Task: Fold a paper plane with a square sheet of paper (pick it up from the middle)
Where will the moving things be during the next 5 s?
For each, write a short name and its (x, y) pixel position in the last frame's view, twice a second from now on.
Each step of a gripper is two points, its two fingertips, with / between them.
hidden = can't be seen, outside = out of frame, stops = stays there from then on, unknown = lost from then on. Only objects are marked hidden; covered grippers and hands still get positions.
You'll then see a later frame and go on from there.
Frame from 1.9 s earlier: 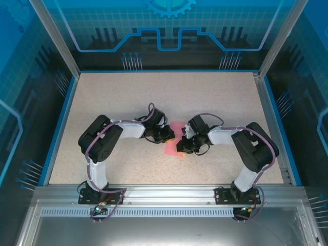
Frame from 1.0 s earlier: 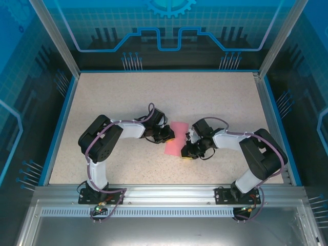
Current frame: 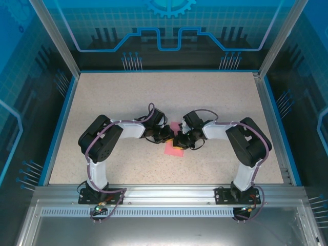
pink sheet of paper: (177, 139) (177, 139) (177, 139) (177, 139) (177, 139) (176, 139) (175, 138) (176, 136) (182, 128) (179, 134) (176, 137)
robot's left gripper: (172, 139)/(174, 139) (172, 139)/(174, 139) (173, 139)/(174, 139) (173, 139)/(175, 138) (172, 139)/(174, 138) (171, 139)/(173, 138) (171, 139)/(173, 138) (169, 139)/(172, 137) (153, 127)/(160, 123) (125, 136)/(133, 130) (112, 143)/(122, 136)
robot's right gripper: (173, 147)/(175, 147) (177, 152)/(178, 153) (182, 157)/(183, 158) (183, 143)/(188, 145) (183, 144)/(186, 146) (183, 144)/(186, 146) (178, 144)/(182, 146) (179, 144)/(181, 144) (187, 128)/(188, 128) (182, 135)/(184, 134) (158, 140)/(168, 137)

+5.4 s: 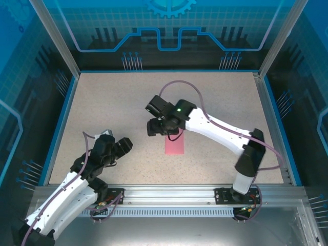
robot's left gripper: (119, 149)/(129, 142) (120, 152)/(130, 145) (121, 153)/(132, 146) (135, 149)/(144, 144) (165, 130)/(170, 128) (170, 129)/(175, 127) (171, 127)/(175, 126) (169, 129)/(172, 128) stops
robot's right gripper: (152, 132)/(167, 131) (150, 128)/(168, 131) (149, 124)/(169, 127) (176, 133)/(193, 138) (182, 137)/(194, 142) (183, 139)/(197, 143) (181, 143)/(189, 146) (179, 145)/(187, 148) (178, 144)/(184, 148) (176, 144)/(183, 147) (177, 141)/(182, 144)

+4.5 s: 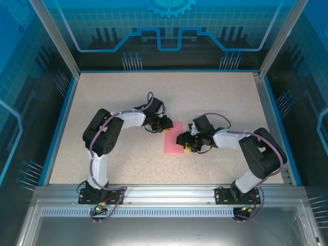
robot's left gripper: (169, 129)/(171, 128) (169, 129)/(172, 128) (165, 132)/(172, 130) (169, 148)/(177, 152) (172, 150)/(178, 158) (172, 150)/(177, 156) (176, 150)/(177, 151) (174, 147)/(174, 147) (174, 147)/(174, 147) (173, 147)/(173, 147) (171, 143)/(172, 143)
robot's right gripper: (176, 144)/(183, 147) (177, 141)/(182, 144) (177, 142)/(180, 144) (177, 140)/(180, 142) (177, 140)/(179, 142) (177, 139)/(179, 141) (178, 139)/(180, 141) (180, 138)/(183, 141) (183, 132)/(184, 133) (176, 129)/(177, 130) (177, 131)/(178, 132)

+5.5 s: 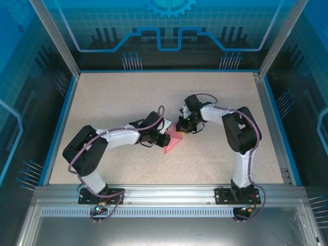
robot's right gripper: (177, 132)/(178, 132) (177, 132)/(178, 132) (177, 132)/(178, 132) (177, 132)/(178, 132) (177, 132)/(178, 132) (177, 132)/(178, 132) (176, 127)/(178, 127) (171, 142)/(171, 142) (166, 149)/(166, 149) stops

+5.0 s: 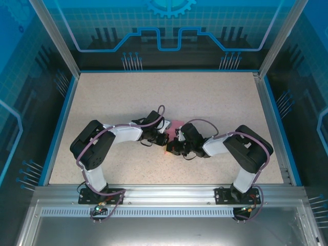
robot's right gripper: (166, 150)/(166, 150) (165, 151)/(165, 151) (170, 144)/(170, 144) (171, 146)/(171, 146) (174, 137)/(174, 137) (175, 139)/(175, 139) (176, 139)/(176, 139) (178, 136)/(178, 136) (181, 134)/(181, 134) (181, 134)/(181, 134) (173, 134)/(173, 134)

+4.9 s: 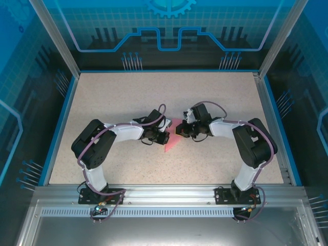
robot's right gripper: (175, 133)/(175, 133) (173, 137)/(173, 137) (173, 137)/(173, 137) (174, 137)/(174, 137) (174, 137)/(174, 137) (173, 135)/(173, 135) (171, 138)/(171, 138) stops

